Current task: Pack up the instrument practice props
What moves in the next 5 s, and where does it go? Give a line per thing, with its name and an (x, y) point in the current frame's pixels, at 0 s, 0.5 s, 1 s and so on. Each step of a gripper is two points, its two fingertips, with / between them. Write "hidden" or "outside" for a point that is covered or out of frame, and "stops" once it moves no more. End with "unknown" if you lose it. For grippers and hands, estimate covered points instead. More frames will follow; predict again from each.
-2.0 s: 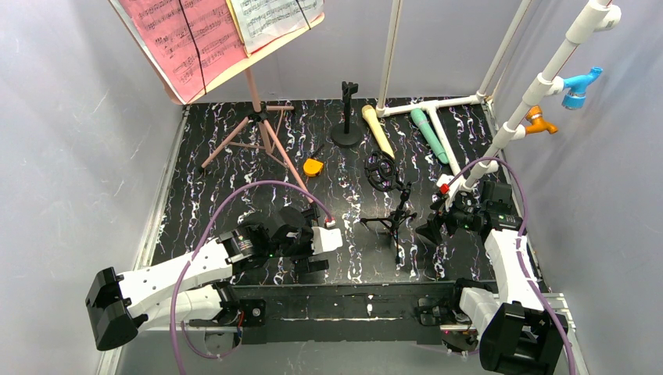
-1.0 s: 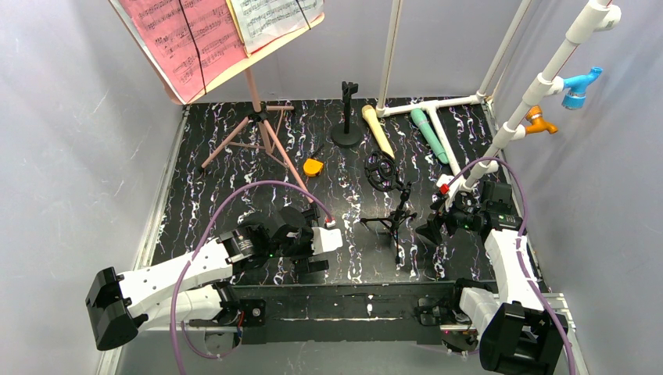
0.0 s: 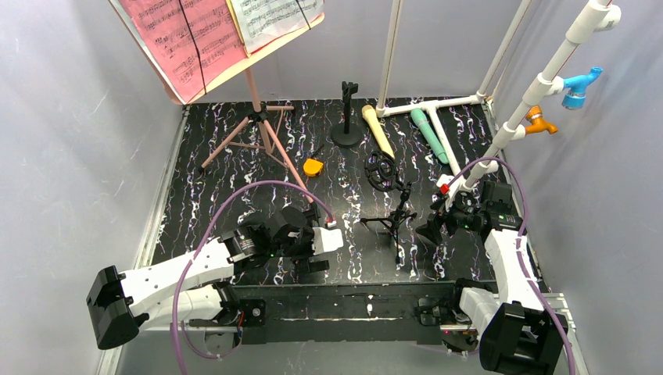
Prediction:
robot's left gripper: (315, 227)/(320, 261) (315, 228)/(320, 261) (318, 227)/(323, 261) (346, 226)/(360, 254) (374, 207)/(387, 237) (389, 197)/(398, 218) (381, 204)/(390, 227) (382, 196)/(391, 215) (393, 197)/(400, 211) (396, 201)/(400, 208) (392, 205)/(394, 208)

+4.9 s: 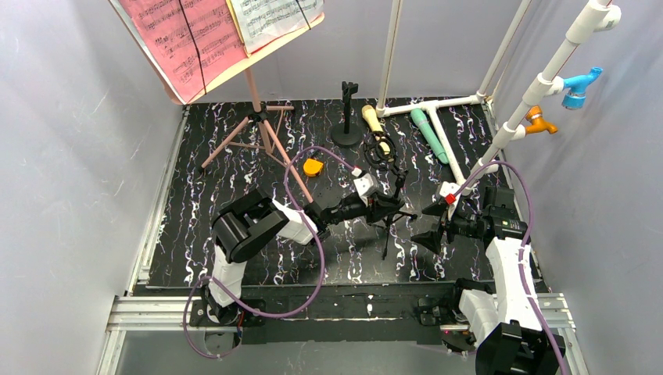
black tripod microphone stand with shock mount: (388, 186) (379, 196) (378, 199) (386, 203) (386, 203) (385, 204) (397, 209) (396, 207) (391, 203) (394, 200) (397, 197)
robot's left gripper: (398, 202)/(400, 206) (391, 213)/(394, 216) (394, 210)/(397, 213) (404, 213)/(408, 217) (402, 211)/(406, 214) (402, 212)/(406, 215) (401, 221)/(405, 224) (404, 225)/(408, 228) (393, 224)/(396, 227) (392, 218)/(396, 222) (397, 217)/(401, 220)
robot's right gripper: (411, 236)/(421, 211) (413, 221)/(424, 196) (412, 210)/(414, 200) (406, 213)/(407, 210) (406, 212)/(407, 210) (406, 213)/(407, 211) (409, 223)/(410, 216) (412, 226)/(413, 218) (409, 227)/(419, 200) (404, 224)/(408, 214) (404, 217)/(405, 214)

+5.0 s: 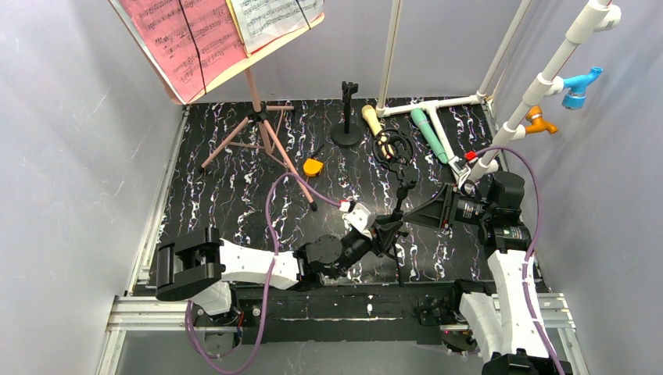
black tripod microphone stand with shock mount: (397, 197) (398, 198) (400, 199) (405, 204) (409, 211) (403, 215) (401, 214) (399, 213) (402, 212) (407, 211) (412, 210)
robot's left gripper: (398, 216)/(401, 220) (398, 217)/(402, 220) (399, 217)/(402, 220) (404, 222)/(407, 225) (409, 227)/(412, 230) (393, 225)/(397, 227) (389, 220)/(393, 223) (391, 221)/(395, 224) (404, 220)/(407, 223) (410, 220)/(414, 223) (412, 220)/(416, 223)
robot's right gripper: (404, 215)/(405, 213) (404, 214)/(405, 213) (404, 217)/(404, 215) (410, 223)/(412, 216) (417, 230)/(419, 221) (415, 238)/(426, 205) (407, 220)/(420, 199) (405, 218)/(413, 203) (404, 220)/(412, 206) (406, 215)/(411, 204) (408, 210)/(410, 204)

